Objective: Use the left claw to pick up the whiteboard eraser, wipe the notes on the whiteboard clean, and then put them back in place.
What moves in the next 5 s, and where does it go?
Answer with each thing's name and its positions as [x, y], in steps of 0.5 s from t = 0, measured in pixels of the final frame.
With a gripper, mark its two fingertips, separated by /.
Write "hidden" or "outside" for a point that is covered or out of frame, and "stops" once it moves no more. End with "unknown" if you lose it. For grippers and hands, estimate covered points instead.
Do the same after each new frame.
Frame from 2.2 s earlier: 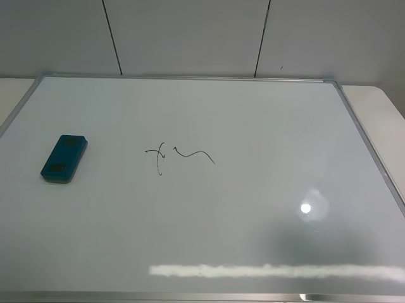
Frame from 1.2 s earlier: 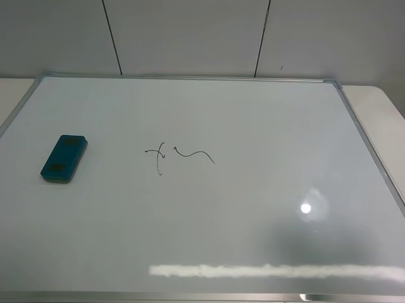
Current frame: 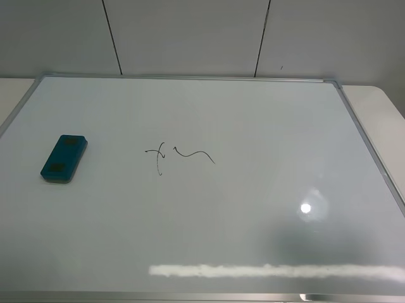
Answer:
teal whiteboard eraser: [64, 159] [64, 159] [64, 159] [64, 159] [64, 159] [64, 159] [64, 159] [64, 160] [79, 138] [113, 136] [138, 144]
black robot gripper: outside [0, 129]/[5, 132] [2, 137]/[33, 139] [5, 146]/[61, 147] [24, 157]/[76, 158] [36, 157]/[85, 160] [45, 158]/[86, 162] [49, 160]/[81, 162] [64, 138]/[93, 139] [99, 136]/[126, 139] [125, 143]/[150, 148]

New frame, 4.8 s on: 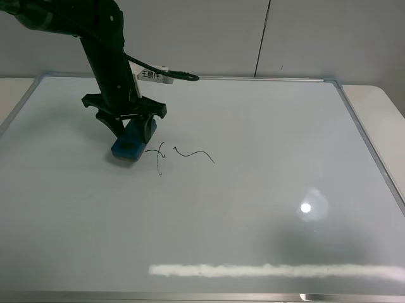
teal whiteboard eraser: [134, 140] [144, 151] [173, 164] [196, 180] [179, 165] [157, 146] [156, 141] [178, 150] [200, 158] [201, 157] [176, 148]
black robot gripper: [121, 138]/[146, 143] [132, 150]/[155, 155] [160, 160]/[183, 169] [183, 174]/[206, 185] [167, 160]/[189, 170] [145, 143]/[167, 151] [145, 137]/[166, 146] [166, 145]/[187, 156] [188, 153]/[208, 166] [189, 152]/[210, 164] [165, 143]/[186, 153]

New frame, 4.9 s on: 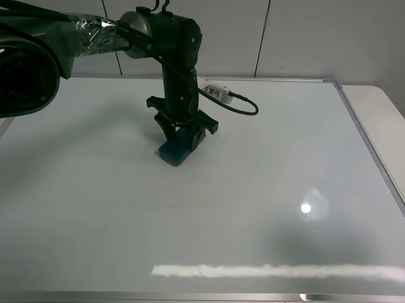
teal whiteboard eraser: [182, 146] [156, 156] [140, 169] [150, 175] [120, 149] [63, 127] [55, 132] [56, 136] [58, 139] stops
black robot gripper: [171, 141]/[192, 151] [144, 151]/[166, 161] [127, 163]/[150, 174] [137, 169]/[161, 181] [105, 146]/[132, 155] [48, 129]/[78, 132] [39, 135]/[69, 136] [41, 139]/[71, 141] [44, 143]/[72, 144] stops

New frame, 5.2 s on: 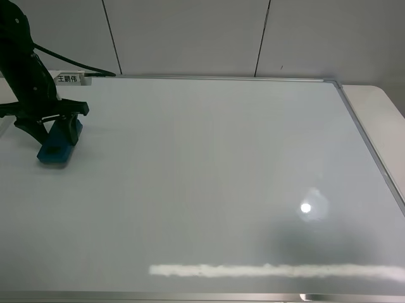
teal whiteboard eraser: [59, 141] [69, 152] stops
black robot gripper: [46, 144]/[73, 145] [35, 146]/[84, 145] outside outside outside outside outside outside outside outside outside

